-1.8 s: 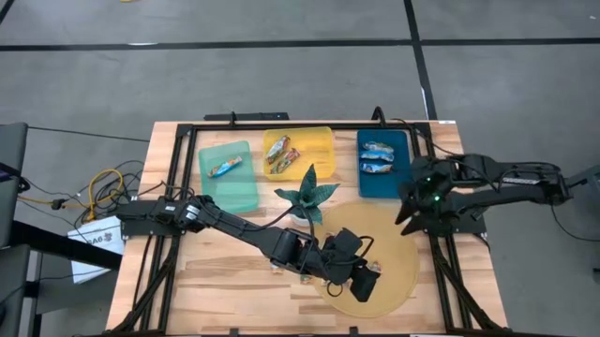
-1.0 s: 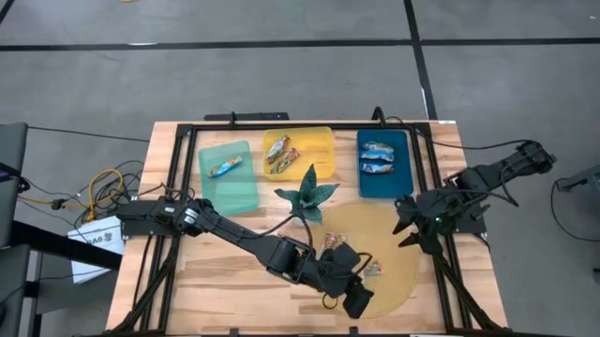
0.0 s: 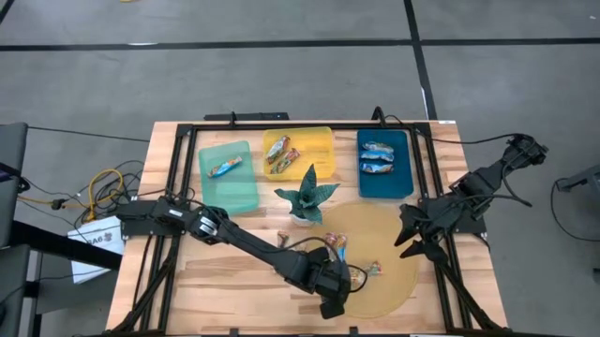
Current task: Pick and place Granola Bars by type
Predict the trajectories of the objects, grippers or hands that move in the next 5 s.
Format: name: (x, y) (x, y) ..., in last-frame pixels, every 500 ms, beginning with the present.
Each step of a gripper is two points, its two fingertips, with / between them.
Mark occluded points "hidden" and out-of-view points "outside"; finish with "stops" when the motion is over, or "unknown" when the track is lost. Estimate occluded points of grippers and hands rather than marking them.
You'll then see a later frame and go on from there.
blue and orange granola bar: (341, 279) (341, 279) (341, 279) (342, 280) (342, 280) (344, 280) (353, 276) (363, 271) (350, 247) (306, 214) (287, 196)
robot's left gripper: (335, 278)/(339, 292) (334, 274)/(337, 286) (328, 272)/(331, 281) (327, 277)/(329, 286) (327, 279)/(330, 287) (331, 284)/(333, 288) (342, 291)/(344, 294) (358, 283)/(360, 286) (349, 260)/(351, 263) (306, 224)/(309, 226) (284, 206)/(288, 208)

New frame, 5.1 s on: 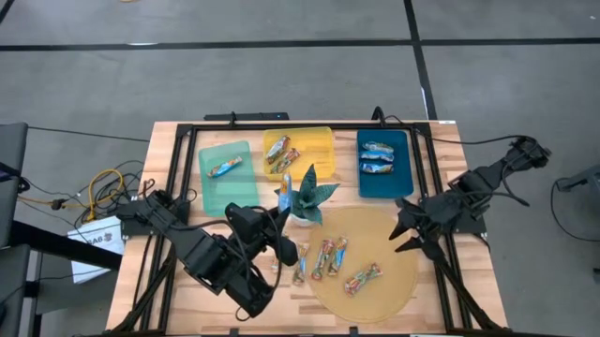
blue and orange granola bar: (285, 194) (252, 178) (218, 163) (210, 177) (207, 182) (211, 182) (217, 180) (223, 177) (225, 177) stops
robot's left gripper: (285, 206)/(288, 208) (255, 193)/(257, 194) (223, 177)/(225, 177) (209, 186)/(211, 187) (204, 191)/(205, 193) (208, 192)/(209, 194) (217, 185)/(219, 187) (221, 183)/(223, 185) (221, 184)/(223, 186) (219, 179)/(221, 182) (221, 180)/(226, 186)
robot's right gripper: (396, 250)/(391, 240) (393, 246)/(388, 236) (389, 241)/(386, 231) (381, 228)/(381, 219) (374, 214)/(375, 206) (371, 207)/(373, 200) stops

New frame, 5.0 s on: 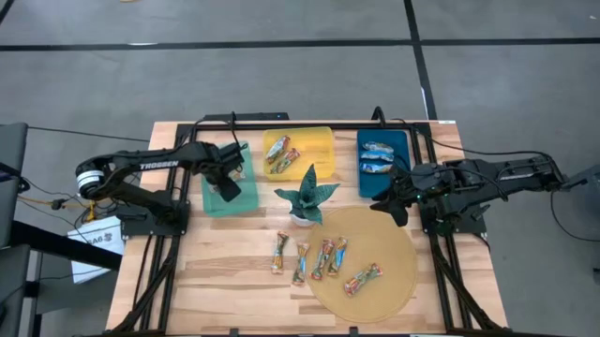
robot's left gripper: (221, 180)/(226, 186) (233, 170)/(238, 176) (235, 168)/(241, 173) (238, 172)/(243, 176) (246, 171)/(252, 174) (251, 179)/(256, 182) (255, 201)/(259, 205) (256, 228)/(259, 233) (260, 251)/(265, 254) (268, 241)/(275, 244) (282, 246)/(289, 250)
robot's right gripper: (371, 207)/(373, 200) (371, 219)/(368, 209) (388, 245)/(381, 233) (402, 247)/(394, 236) (403, 247)/(396, 237) (399, 250)/(392, 240) stops

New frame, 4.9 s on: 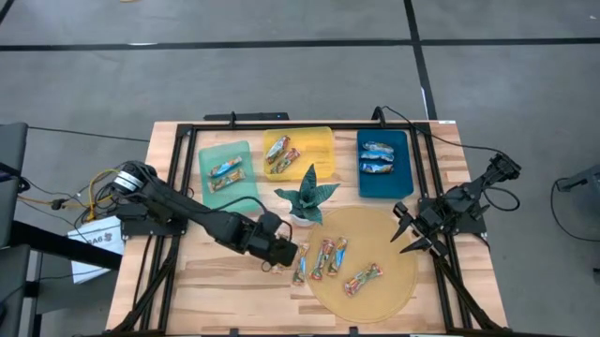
green and orange granola bar: (279, 252) (279, 252) (279, 252) (280, 251) (280, 251) (284, 252) (299, 257) (327, 262) (343, 262) (345, 249) (339, 214)
robot's left gripper: (279, 243)/(286, 247) (278, 248)/(285, 252) (274, 244)/(281, 248) (274, 245)/(285, 251) (277, 251)/(286, 255) (280, 253)/(282, 254) (305, 267)/(306, 268) (340, 273)/(340, 274) (347, 264)/(347, 265) (347, 262)/(347, 264) (350, 209)/(350, 211)

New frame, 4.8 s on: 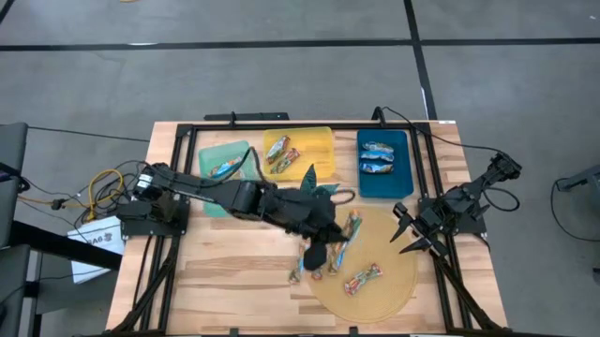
green and orange granola bar: (347, 234) (327, 185) (308, 135) (291, 129) (261, 136) (241, 138) (229, 153) (223, 177) (223, 185) stops
robot's left gripper: (350, 237)/(350, 239) (341, 165)/(341, 166) (310, 128)/(311, 129) (302, 133)/(303, 134) (263, 141)/(264, 143) (243, 150)/(244, 151) (237, 155)/(238, 156) (225, 182)/(225, 183) (220, 190)/(221, 191) (221, 186)/(221, 187) (224, 182)/(224, 183)

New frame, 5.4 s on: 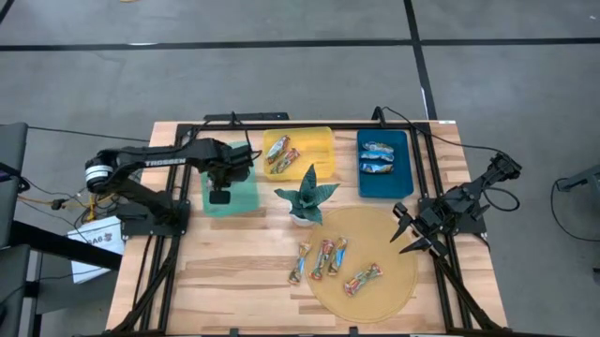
robot's left gripper: (225, 181)/(225, 182) (225, 186)/(225, 187) (228, 187)/(227, 191) (230, 184)/(230, 190) (238, 179)/(239, 185) (235, 178)/(236, 185) (235, 191)/(235, 198) (233, 212)/(230, 220) (219, 240)/(214, 247) (247, 261)/(242, 268) (289, 279)/(286, 287)

